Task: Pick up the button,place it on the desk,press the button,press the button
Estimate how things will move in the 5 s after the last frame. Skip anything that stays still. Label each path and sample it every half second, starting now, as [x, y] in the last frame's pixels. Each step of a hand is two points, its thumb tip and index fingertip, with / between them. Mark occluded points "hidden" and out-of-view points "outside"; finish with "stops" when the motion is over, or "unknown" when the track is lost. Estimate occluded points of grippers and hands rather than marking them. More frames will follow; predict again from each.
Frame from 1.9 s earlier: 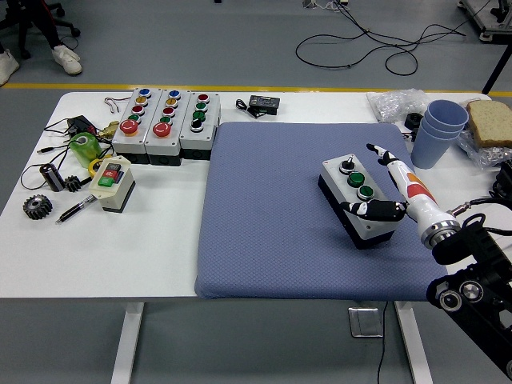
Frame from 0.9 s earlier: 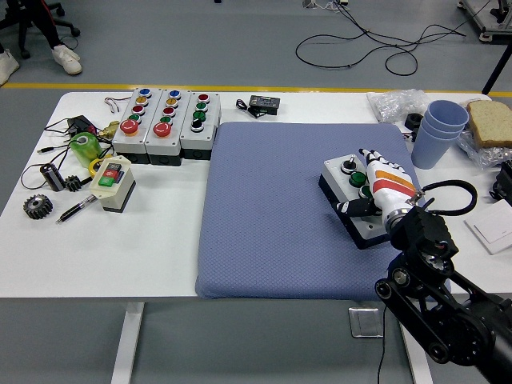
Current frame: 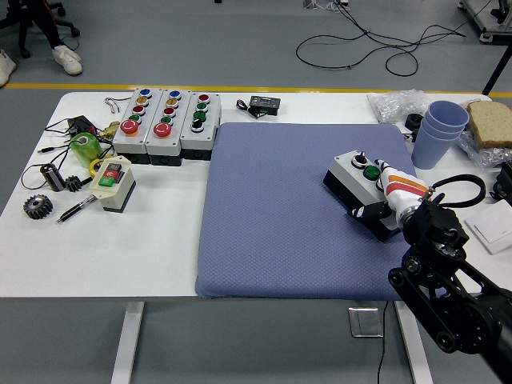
grey control box with selector switch and three buttons: [369, 195] [365, 199] [357, 193] [331, 197] [309, 223] [320, 230] stops
white and black five-fingered robot hand: [349, 212]/[376, 162] [350, 220]/[376, 168] [345, 217]/[367, 165] [326, 225]/[328, 168] [310, 251]/[294, 194] [320, 259]/[305, 202] [322, 260]/[309, 203] [318, 258]/[301, 195] [326, 238]/[317, 177] [338, 213]/[340, 157] [345, 228]/[353, 191]

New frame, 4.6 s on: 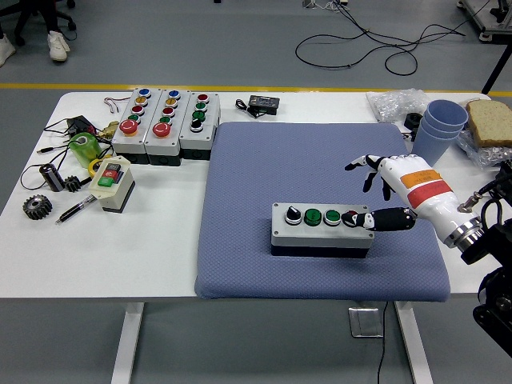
white and black five-fingered robot hand: [342, 217]/[346, 168] [346, 230]/[355, 197] [346, 241]/[356, 207] [346, 248]/[355, 215] [340, 243]/[348, 213] [322, 245]/[330, 213] [322, 252]/[332, 217] [336, 207]/[348, 178] [371, 168]/[378, 149] [423, 182]/[406, 150] [426, 185]/[405, 161]

